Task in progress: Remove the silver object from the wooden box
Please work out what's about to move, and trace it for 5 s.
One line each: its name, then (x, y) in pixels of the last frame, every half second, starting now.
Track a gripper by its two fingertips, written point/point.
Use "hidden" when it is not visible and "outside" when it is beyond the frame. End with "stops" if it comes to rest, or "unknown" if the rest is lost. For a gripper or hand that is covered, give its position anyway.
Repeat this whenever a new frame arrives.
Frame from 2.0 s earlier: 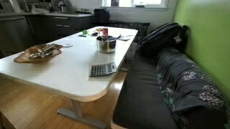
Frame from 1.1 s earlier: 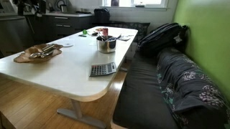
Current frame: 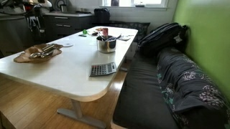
silver metal cylinder: (49, 48) (49, 48) (49, 48) (49, 48) (48, 48) (47, 48) (46, 45) (48, 38) (44, 43) (40, 49) (39, 52)
shiny metal utensils: (43, 54) (43, 54) (43, 54) (43, 54) (43, 54) (43, 54) (43, 54) (44, 53) (40, 54) (36, 56) (35, 58)
gripper: (43, 37)/(36, 36) (45, 40)/(39, 40) (45, 41)/(40, 40) (50, 46)/(45, 44) (53, 47)/(49, 45) (50, 47)/(48, 46) (49, 44)/(47, 43) (51, 36)/(49, 35) (40, 41)/(37, 41) (42, 50)/(39, 50) (44, 52)/(40, 52)

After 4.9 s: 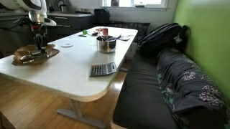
silver metal cylinder: (38, 52) (39, 53) (39, 53) (39, 53) (39, 53) (39, 53) (39, 53) (40, 50) (51, 38) (63, 43) (74, 52)
gripper: (44, 53)/(41, 53) (43, 50)/(37, 50) (39, 52)/(36, 52) (40, 48)/(38, 48) (42, 35)/(39, 36) (42, 48)/(36, 48) (40, 54)/(34, 53) (41, 53)/(38, 53) (52, 40)/(50, 40) (64, 44)/(64, 45) (70, 49)/(70, 51)

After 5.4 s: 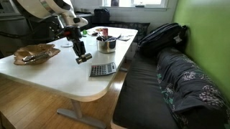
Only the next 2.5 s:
silver metal cylinder: (84, 58) (87, 56) (87, 58) (87, 60) (91, 64) (91, 63)
gripper: (85, 61)/(84, 62) (90, 59)/(87, 59) (90, 61)/(87, 60) (89, 64)/(86, 63) (91, 63)/(89, 63) (93, 60)/(87, 60)

